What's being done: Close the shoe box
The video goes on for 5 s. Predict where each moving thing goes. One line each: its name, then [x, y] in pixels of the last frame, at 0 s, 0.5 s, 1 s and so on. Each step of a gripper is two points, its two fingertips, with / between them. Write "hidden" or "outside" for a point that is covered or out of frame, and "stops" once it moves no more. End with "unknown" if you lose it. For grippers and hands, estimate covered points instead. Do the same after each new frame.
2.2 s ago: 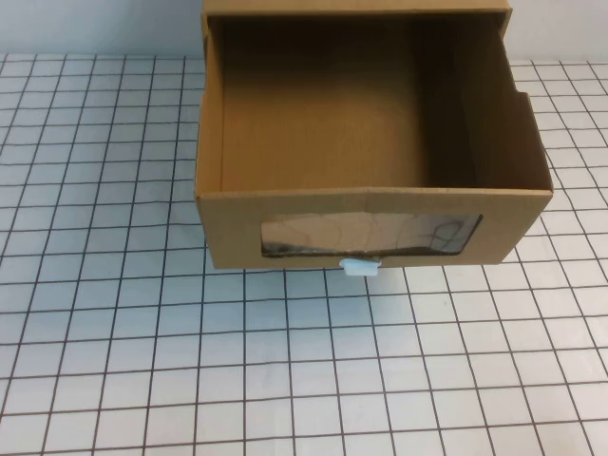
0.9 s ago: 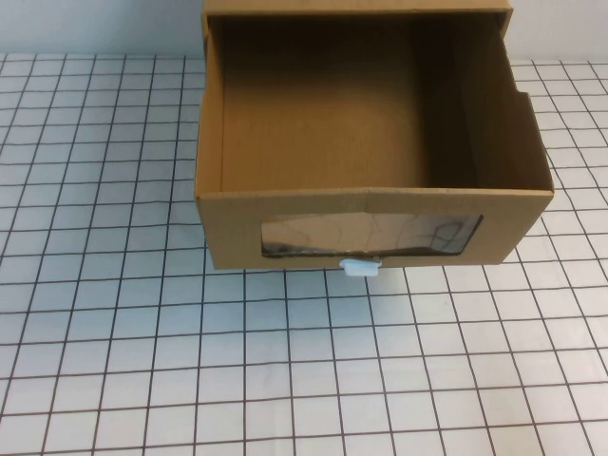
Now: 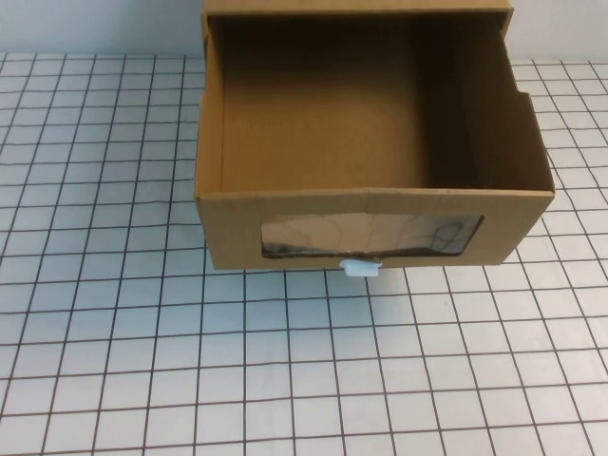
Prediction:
brown cardboard shoe box drawer with window: [366, 141] [366, 141] [366, 141] [366, 141] [366, 141] [366, 141] [366, 137] [366, 127] [362, 107] [352, 78] [347, 77]
robot's right gripper: outside outside outside outside outside [578, 153]/[578, 153] [398, 285]/[398, 285] [326, 341]/[326, 341] [306, 238]/[306, 238] [300, 189]/[300, 189] [309, 166]/[309, 165]

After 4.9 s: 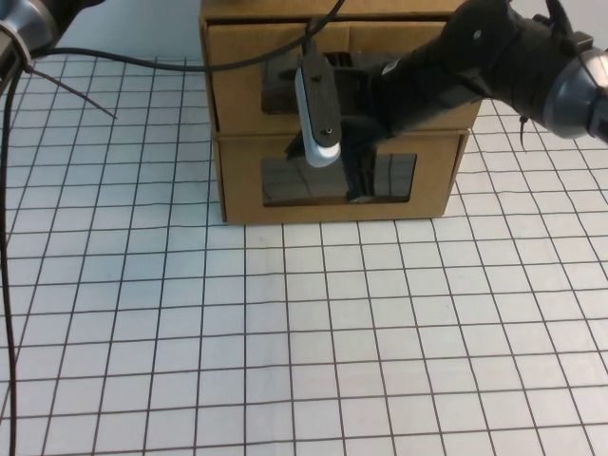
brown cardboard shoe box drawer with window: [348, 76] [343, 82] [338, 89] [334, 94] [336, 91] [337, 89] [339, 85] [340, 79] stops
robot's right gripper: [312, 165]/[312, 164] [300, 197]/[300, 197] [285, 168]/[285, 168] [287, 222]/[287, 222] [268, 213]/[268, 213] [286, 139]/[286, 139] [374, 78]/[374, 77] [347, 85]/[347, 85] outside outside outside

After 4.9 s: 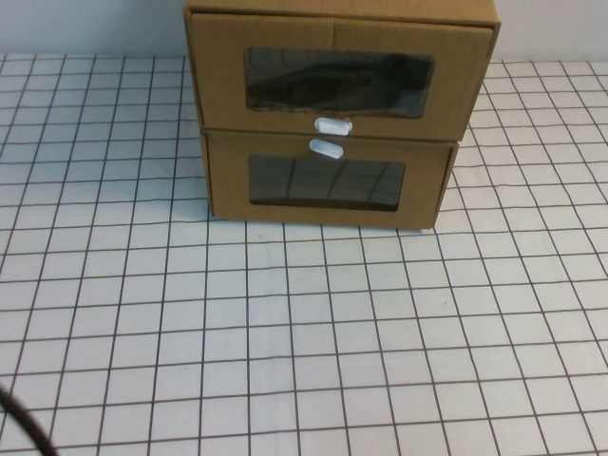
robot's left gripper: outside [2, 371]/[2, 371] outside outside outside outside outside outside stops

